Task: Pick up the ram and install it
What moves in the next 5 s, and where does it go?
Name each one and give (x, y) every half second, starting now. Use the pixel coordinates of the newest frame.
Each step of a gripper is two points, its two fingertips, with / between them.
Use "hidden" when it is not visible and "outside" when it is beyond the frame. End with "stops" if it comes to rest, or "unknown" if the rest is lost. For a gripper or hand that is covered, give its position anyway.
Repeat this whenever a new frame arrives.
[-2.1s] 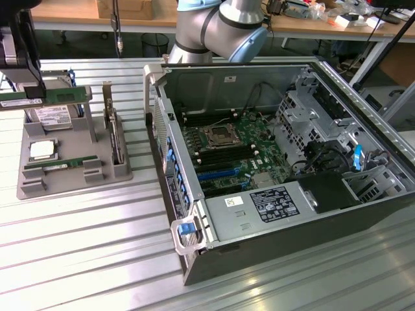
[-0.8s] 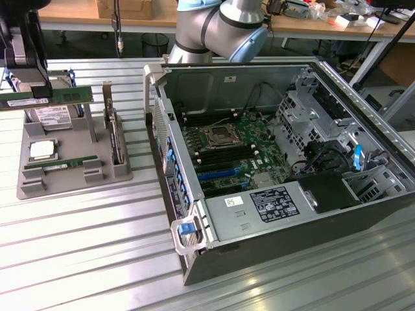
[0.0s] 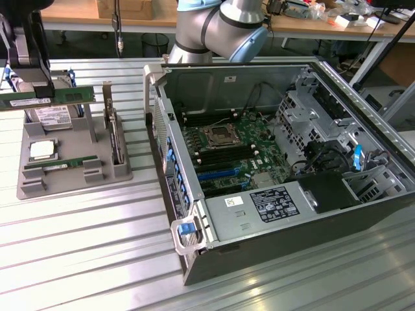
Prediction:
green RAM stick: (41, 98) (43, 98) (45, 98) (48, 98) (54, 98) (61, 97) (66, 97) (72, 97) (77, 96) (82, 96) (89, 95)
gripper: (47, 94)/(47, 95) (48, 94)/(48, 95) (50, 93)/(50, 95) (53, 93)/(53, 94) (61, 93)/(61, 94) (66, 93)/(66, 94) (72, 92)/(72, 93) (77, 92)/(78, 93) (83, 92)/(83, 93) (87, 91)/(87, 93) (94, 91)/(95, 92)

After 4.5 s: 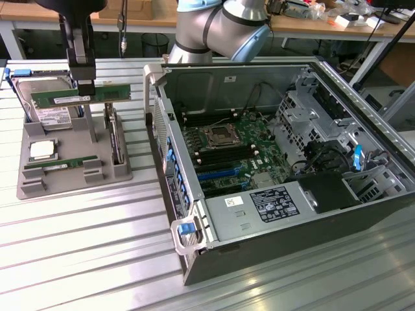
green RAM stick: (82, 96) (89, 95) (95, 95) (101, 95) (107, 95) (112, 95) (117, 95) (121, 94) (126, 94) (132, 94) (137, 93)
gripper: (87, 91)/(87, 93) (94, 91)/(95, 92) (101, 91)/(101, 92) (105, 90)/(106, 92) (111, 90)/(112, 91) (116, 90)/(116, 91) (121, 90)/(122, 91) (126, 89)/(126, 90) (130, 89)/(130, 90) (136, 89)/(136, 90) (142, 88)/(142, 89)

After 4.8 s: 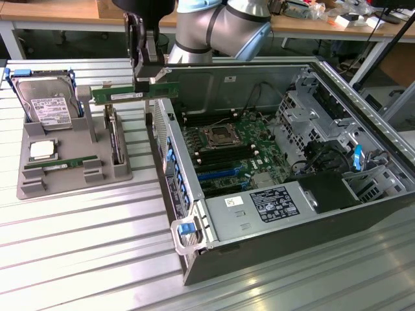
green RAM stick: (136, 93) (139, 93) (143, 93) (146, 93) (150, 93) (154, 93) (157, 92) (161, 92) (165, 92) (169, 91) (173, 91)
gripper: (140, 88)/(141, 90) (145, 88)/(145, 89) (148, 88)/(148, 89) (152, 88)/(152, 89) (154, 88)/(155, 89) (159, 87)/(159, 89) (162, 87)/(162, 88) (166, 87)/(166, 88) (169, 87)/(169, 88) (174, 87)/(174, 88) (176, 87)/(177, 88)

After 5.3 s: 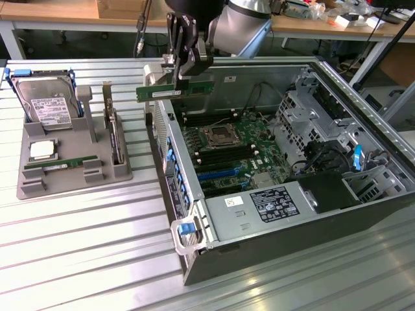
green RAM stick: (175, 91) (180, 91) (185, 91) (189, 91) (194, 90) (199, 90) (203, 90) (208, 89) (214, 89) (219, 89) (224, 88)
gripper: (179, 86)/(179, 87) (183, 86)/(184, 87) (189, 86)/(189, 87) (193, 86)/(193, 87) (198, 85)/(198, 86) (203, 85)/(204, 86) (208, 85)/(209, 86) (213, 85)/(213, 85) (217, 84)/(218, 85) (223, 84)/(224, 85) (227, 84)/(227, 85)

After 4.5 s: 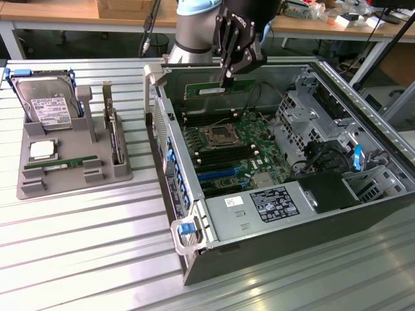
green RAM stick: (219, 89) (224, 88) (229, 88) (234, 88) (239, 88) (243, 87) (248, 87) (253, 87) (257, 87) (262, 87) (265, 86)
gripper: (223, 84)/(224, 85) (227, 84)/(227, 85) (232, 84)/(232, 84) (235, 83)/(235, 84) (241, 83)/(241, 84) (248, 83)/(248, 84) (253, 82)/(253, 83) (257, 82)/(258, 83) (262, 82)/(262, 83) (266, 82)/(267, 83) (269, 81)/(270, 82)

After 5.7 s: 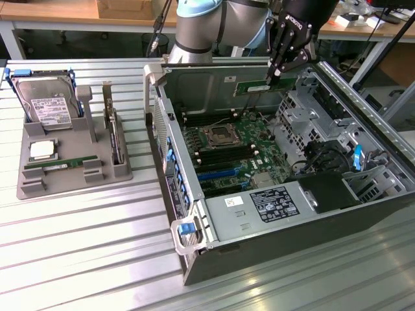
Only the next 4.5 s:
green RAM stick: (265, 86) (265, 87) (264, 89) (264, 90) (263, 92) (262, 93) (261, 95) (261, 96) stops
gripper: (269, 81)/(270, 82) (269, 82)/(270, 83) (268, 84)/(269, 85) (267, 86)/(268, 87) (267, 87)/(267, 88) (266, 88)/(267, 89) (266, 90)/(266, 91) (265, 91)/(266, 92) stops

